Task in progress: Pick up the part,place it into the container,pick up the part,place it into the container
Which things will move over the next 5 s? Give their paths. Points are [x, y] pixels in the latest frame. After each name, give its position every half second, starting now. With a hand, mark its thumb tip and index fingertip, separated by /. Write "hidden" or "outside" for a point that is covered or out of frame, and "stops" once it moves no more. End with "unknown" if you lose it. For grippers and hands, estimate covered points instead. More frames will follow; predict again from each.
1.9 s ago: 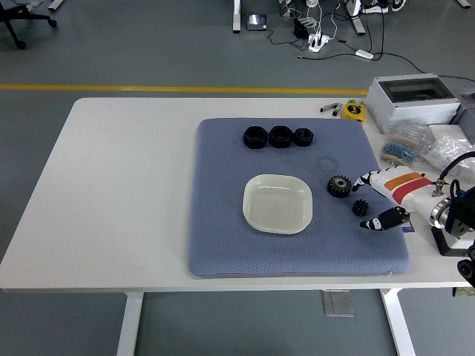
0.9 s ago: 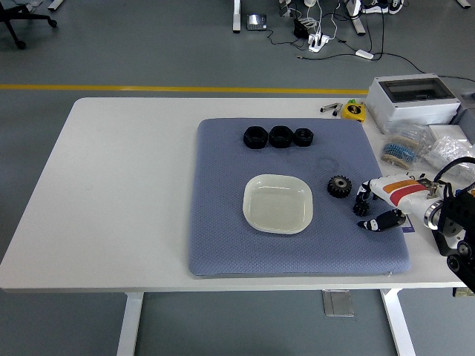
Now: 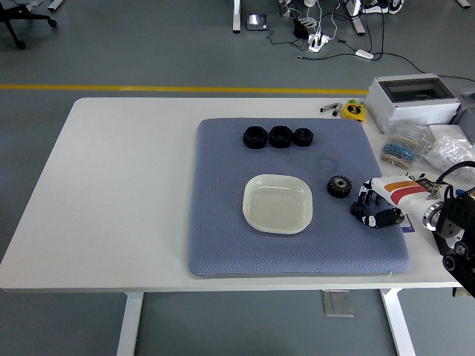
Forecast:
small black gear: [358, 209] [358, 207] [354, 200] [322, 193] [285, 191] [293, 197] stops
white and black robot hand: [358, 217]/[360, 203] [356, 213]/[361, 200] [351, 207]/[357, 193] [319, 201]/[324, 187] [282, 200]/[284, 180] [291, 206]/[285, 161] [323, 191]/[325, 148] [337, 199]/[343, 167] [335, 200]/[344, 176] [331, 199]/[343, 178] [330, 196]/[343, 177]

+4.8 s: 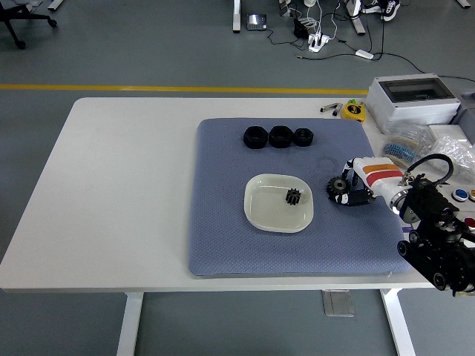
large black gear: [338, 187] [338, 184] [312, 165] [272, 198] [267, 213] stops
white and black robot hand: [330, 197]/[344, 178] [330, 193]/[343, 176] [304, 175]/[316, 156] [267, 207]/[274, 182] [272, 204]/[278, 172] [286, 172]/[299, 137] [325, 142]/[339, 120] [373, 142]/[359, 124] [399, 127]/[374, 125] [407, 132]/[382, 133] [411, 135]/[386, 138]

